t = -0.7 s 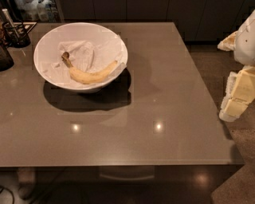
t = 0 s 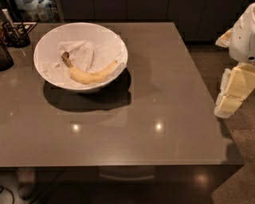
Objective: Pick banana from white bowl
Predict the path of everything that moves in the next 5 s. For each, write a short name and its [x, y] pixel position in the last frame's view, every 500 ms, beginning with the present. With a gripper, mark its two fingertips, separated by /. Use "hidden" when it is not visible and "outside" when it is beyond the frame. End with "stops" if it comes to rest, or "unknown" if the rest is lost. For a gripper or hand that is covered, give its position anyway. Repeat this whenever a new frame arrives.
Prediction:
robot gripper: [223, 115]/[218, 108] [202, 104]/[199, 98] [182, 93]/[179, 87] [160, 82]/[159, 78] [147, 77]/[146, 73] [134, 75]/[134, 71] [118, 74]/[118, 69] [111, 74]/[111, 68] [106, 76]/[106, 70] [101, 79]/[102, 71] [99, 80]/[100, 71]

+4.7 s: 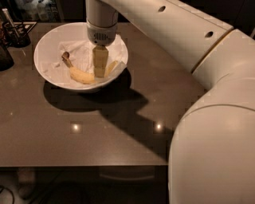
yellow banana: [89, 75] [89, 75] [89, 75] [89, 75] [89, 75] [89, 75] [89, 76] [90, 76] [90, 75] [90, 74] [90, 69]
robot gripper: [99, 80]/[100, 71] [99, 79]/[100, 70] [98, 79]/[99, 69] [98, 79]/[99, 69] [97, 80]/[98, 70] [96, 82]/[97, 72] [96, 83]/[97, 73] [95, 84]/[96, 74] [96, 84]/[96, 74] [96, 84]/[97, 74] [96, 79]/[97, 69]

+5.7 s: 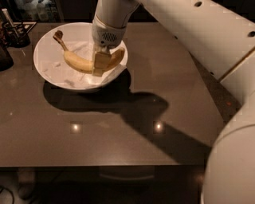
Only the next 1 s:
yellow banana: [90, 64] [93, 67] [96, 69]
robot gripper: [97, 76]/[98, 65] [101, 81]/[101, 69] [105, 86]/[104, 73]

